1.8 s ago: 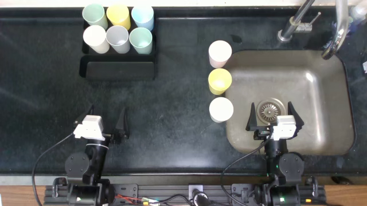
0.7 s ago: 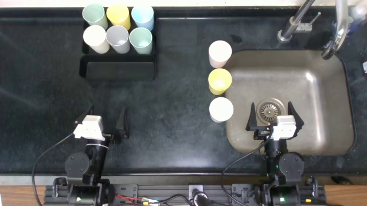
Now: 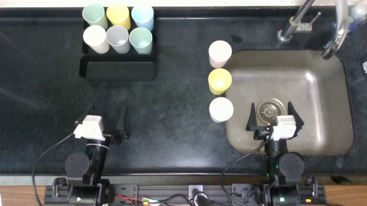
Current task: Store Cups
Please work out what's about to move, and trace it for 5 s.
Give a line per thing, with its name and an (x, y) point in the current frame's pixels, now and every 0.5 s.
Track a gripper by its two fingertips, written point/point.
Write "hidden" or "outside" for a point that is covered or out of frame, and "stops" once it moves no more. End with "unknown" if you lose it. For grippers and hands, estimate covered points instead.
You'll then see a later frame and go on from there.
pink cup: (220, 54) (220, 54) (220, 54) (220, 54) (220, 54) (220, 54) (220, 54) (220, 54) (219, 54) (215, 52) (173, 49)
robot's left gripper: (94, 105)/(123, 108) (94, 99)/(123, 101) (126, 40)/(155, 41) (165, 61)/(194, 60) (181, 50)/(211, 52) (188, 51)/(217, 54) (191, 52)/(219, 55) (194, 51)/(220, 54) (195, 53)/(216, 55) (208, 48)/(208, 48) (165, 46)/(165, 46)

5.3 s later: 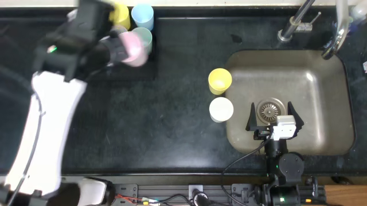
pink cup: (132, 49) (97, 62) (90, 63) stops
robot's left gripper: (114, 52)/(114, 52) (80, 74)/(80, 74) (81, 73)/(81, 73) (74, 72)/(74, 72) (77, 68)/(77, 68) (81, 70)/(81, 70) (80, 69)/(80, 69) (75, 77)/(84, 60) (71, 74)/(85, 54) (170, 67)/(195, 64) (192, 70)/(216, 77)

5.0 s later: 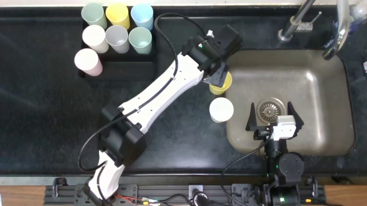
yellow cup: (220, 81) (220, 82) (220, 82) (198, 74) (170, 64) (142, 54) (121, 59) (113, 61) stops
robot's left gripper: (192, 70)/(216, 77) (191, 69)/(215, 76) (192, 68)/(215, 74) (207, 72)/(207, 72) (183, 64)/(183, 64) (128, 62)/(128, 62) (106, 72)/(106, 72) (103, 73)/(103, 73) (102, 75)/(102, 75) (104, 69)/(104, 69) (105, 69)/(105, 69)

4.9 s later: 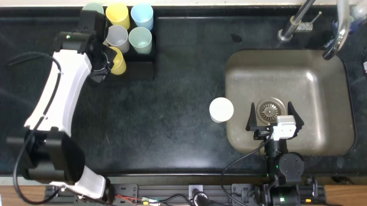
robot's left gripper: (105, 69)/(105, 69) (105, 67)/(105, 67) (106, 68)/(106, 68) (105, 67)/(105, 67) (106, 68)/(106, 67) (103, 75)/(111, 63) (133, 55)/(149, 44) (143, 36)/(167, 29) (107, 73)/(130, 72) (76, 94)/(98, 88) (79, 102)/(101, 97)

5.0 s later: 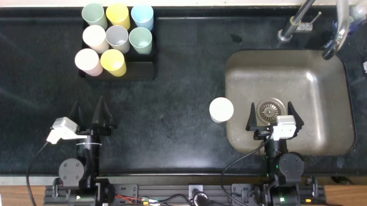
robot's left gripper: (79, 102)/(101, 97) (86, 110)/(108, 103) (87, 109)/(111, 104) (84, 108)/(113, 105) stops
robot's right gripper: (254, 103)/(288, 102) (254, 103)/(288, 102) (254, 103)/(288, 102) (254, 103)/(288, 102) (254, 103)/(288, 102) (254, 103)/(288, 102) (253, 103)/(285, 102) (250, 111)/(281, 110) (233, 110)/(262, 106) (240, 108)/(271, 116) (236, 111)/(266, 119)

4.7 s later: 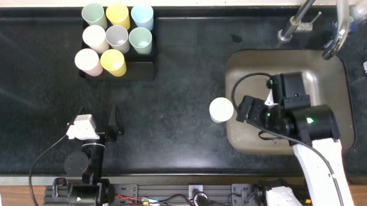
white cup: (221, 110) (221, 110) (221, 110) (221, 110) (222, 110) (218, 103) (210, 93) (182, 73) (163, 69) (144, 64) (141, 63)
robot's right gripper: (239, 111)/(269, 120) (235, 111)/(265, 119) (228, 110)/(257, 117) (227, 108)/(256, 113) (227, 109)/(256, 113) (240, 108)/(240, 108) (224, 92)/(224, 92) (197, 71)/(197, 71) (175, 48)/(175, 48) (156, 58)/(156, 58) (155, 57)/(155, 57)

